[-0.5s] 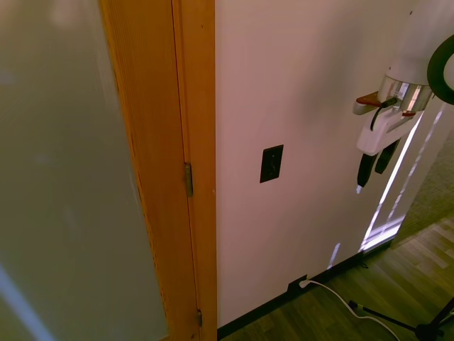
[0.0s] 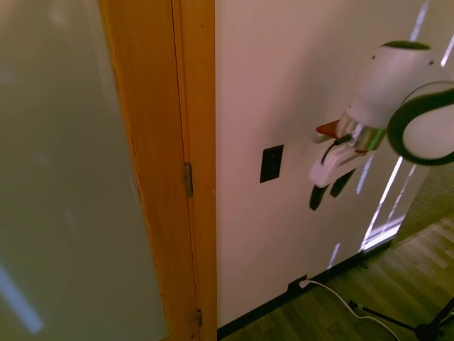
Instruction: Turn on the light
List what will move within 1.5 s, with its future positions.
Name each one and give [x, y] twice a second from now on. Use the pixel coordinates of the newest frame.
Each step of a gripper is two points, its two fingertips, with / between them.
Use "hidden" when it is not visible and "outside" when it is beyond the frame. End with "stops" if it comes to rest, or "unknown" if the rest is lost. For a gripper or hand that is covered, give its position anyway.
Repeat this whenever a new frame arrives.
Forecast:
robot gripper: [313, 210]/[333, 196] [285, 186]/[308, 177] [271, 176]/[292, 169] [269, 175]/[282, 171]

